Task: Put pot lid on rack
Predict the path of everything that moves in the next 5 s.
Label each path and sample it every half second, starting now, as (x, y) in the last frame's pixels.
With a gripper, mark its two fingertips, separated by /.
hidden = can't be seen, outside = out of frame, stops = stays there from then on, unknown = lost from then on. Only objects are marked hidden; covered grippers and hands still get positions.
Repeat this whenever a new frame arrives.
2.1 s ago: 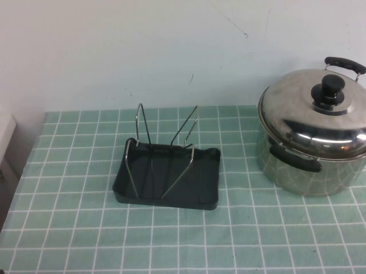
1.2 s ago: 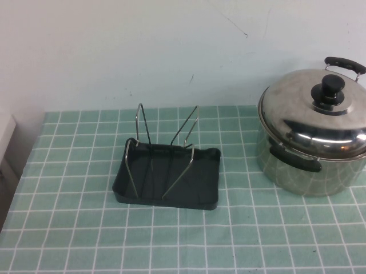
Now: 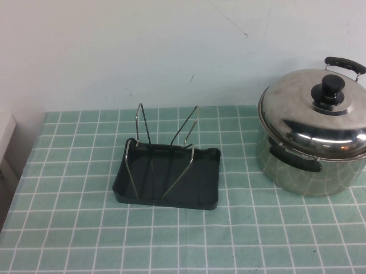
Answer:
steel pot lid with black knob: (318, 114) (318, 114) (318, 114) (318, 114) (318, 114) (318, 114) (319, 112) (321, 104) (324, 96) (272, 101) (173, 163)
robot's left gripper: outside outside outside outside outside (42, 125)/(42, 125) (51, 133)/(51, 133) (57, 139)/(57, 139) (71, 155)/(71, 155) (75, 157)/(76, 156) (88, 169)/(73, 141)
robot's right gripper: outside outside outside outside outside outside (313, 81)/(351, 64) (313, 88)/(343, 79) (319, 80)/(338, 74) (303, 26)/(321, 6) (178, 117)/(188, 85)

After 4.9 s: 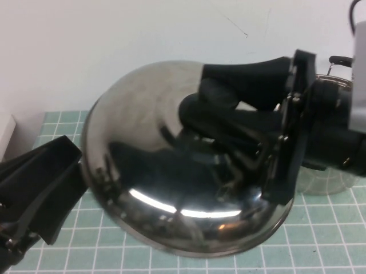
steel pot lid with black knob: (189, 158) (113, 183) (119, 196) (129, 161) (138, 126) (147, 103) (154, 125) (159, 134) stops
robot's left gripper: (87, 168)/(73, 141) (96, 172)/(91, 165) (98, 174)/(92, 167) (85, 70)/(86, 61) (125, 73)/(130, 67) (155, 94)/(162, 91) (166, 119)/(173, 117) (168, 124)/(175, 123) (169, 134)/(188, 133) (164, 101)/(192, 105) (128, 25)/(139, 30)
robot's right gripper: (197, 107)/(207, 77) (131, 151)/(141, 117) (127, 141)/(145, 91) outside outside outside outside outside outside outside outside

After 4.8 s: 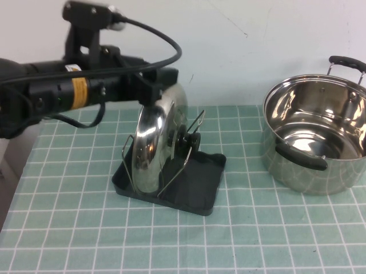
robot's left gripper: (145, 66)/(174, 74) outside (26, 104)/(26, 104) (75, 189)/(75, 189) (69, 204)/(69, 204) (66, 208)/(66, 208) (4, 250)/(4, 250) outside stops

